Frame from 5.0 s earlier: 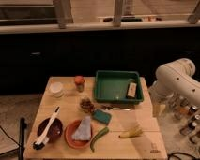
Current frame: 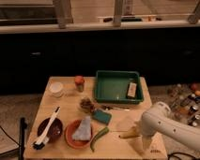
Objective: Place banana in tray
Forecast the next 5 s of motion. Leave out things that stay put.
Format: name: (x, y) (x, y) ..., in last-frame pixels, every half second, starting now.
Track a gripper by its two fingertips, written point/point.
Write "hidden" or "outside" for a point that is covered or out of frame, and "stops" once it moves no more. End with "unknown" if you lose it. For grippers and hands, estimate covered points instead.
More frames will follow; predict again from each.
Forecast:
robot's right gripper: (146, 148)/(137, 125) (146, 148)/(137, 125) (146, 149)/(137, 126) (146, 149)/(137, 127) (147, 150)/(137, 127) (147, 151)/(137, 128) (147, 151)/(138, 129) (147, 150)/(140, 132) (148, 150)/(141, 133) (147, 146)/(143, 138) (149, 153)/(140, 131)

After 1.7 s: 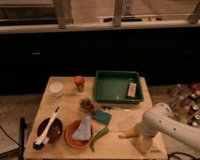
robot's right gripper: (146, 150)/(137, 127) (146, 150)/(137, 127) (147, 151)/(137, 128) (147, 151)/(139, 130) (147, 149)/(141, 133) (148, 148)/(143, 136) (147, 149)/(142, 135) (150, 154)/(140, 130) (147, 154)/(139, 129) (142, 154)/(135, 129) (136, 148)/(132, 131)

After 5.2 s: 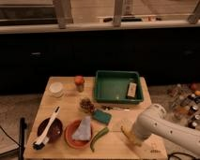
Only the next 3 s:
yellow banana: (131, 136) (131, 133) (131, 129) (132, 125) (132, 122) (133, 118) (133, 114)
robot's right gripper: (136, 144)/(133, 133) (137, 139)/(136, 138) (140, 138)/(140, 136) (139, 136)/(139, 135) (139, 131)/(139, 129) (138, 124)/(137, 123) (137, 116)/(137, 115)

